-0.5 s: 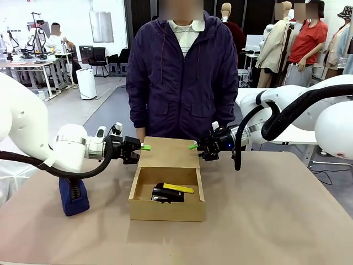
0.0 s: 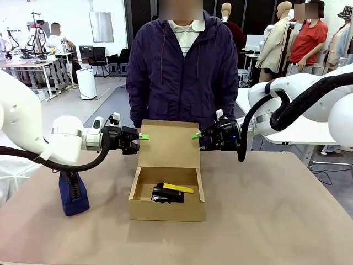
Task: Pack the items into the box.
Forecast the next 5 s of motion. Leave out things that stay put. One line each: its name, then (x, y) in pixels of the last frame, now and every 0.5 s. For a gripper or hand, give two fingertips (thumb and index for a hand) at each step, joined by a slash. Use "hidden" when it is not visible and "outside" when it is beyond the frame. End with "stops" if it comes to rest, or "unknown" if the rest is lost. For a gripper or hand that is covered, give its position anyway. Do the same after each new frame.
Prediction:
brown cardboard box with hinged lid: (168, 172) (168, 172) (168, 171) (168, 170) (167, 173) (168, 178) (169, 183) (170, 189) (170, 194) (170, 197) (170, 197)
robot's left gripper: (149, 139)/(148, 147) (149, 138)/(148, 147) (149, 138)/(149, 146) (151, 143)/(152, 146) (147, 147)/(150, 147) (149, 153)/(153, 152) (146, 163)/(153, 158) (140, 165)/(149, 158) (118, 171)/(129, 160) (133, 162)/(138, 149) (147, 198)/(156, 180)
robot's right gripper: (196, 147)/(192, 137) (195, 150)/(192, 140) (195, 149)/(192, 139) (195, 143)/(191, 137) (186, 143)/(185, 141) (191, 146)/(192, 147) (188, 150)/(190, 152) (193, 154)/(200, 158) (212, 156)/(219, 160) (193, 153)/(199, 160) (185, 175)/(194, 187)

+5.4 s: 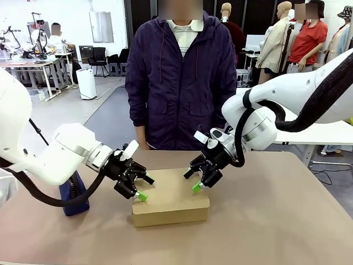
hand on the left: (149, 152)/(145, 160) (150, 152)/(145, 160) (150, 152)/(146, 160) (153, 150)/(149, 156) (148, 171)/(139, 186) (144, 187)/(138, 197) (140, 186)/(133, 194) (136, 177)/(124, 186) (133, 168)/(124, 177) (132, 159)/(126, 167) (131, 154)/(127, 161)
hand on the right: outside outside (205, 152)/(207, 160) (198, 149)/(200, 156) (196, 171)/(200, 186) (191, 187)/(195, 198) (194, 188)/(199, 199) (202, 182)/(212, 196) (202, 172)/(211, 184) (200, 161)/(205, 170) (199, 155)/(202, 161)
robot's left gripper: (146, 199)/(154, 183) (141, 190)/(151, 175) (114, 151)/(124, 153) (72, 138)/(72, 154) (76, 137)/(77, 154) stops
robot's right gripper: (186, 179)/(193, 191) (187, 167)/(193, 177) (221, 156)/(225, 147) (271, 159)/(276, 141) (268, 160)/(273, 141) stops

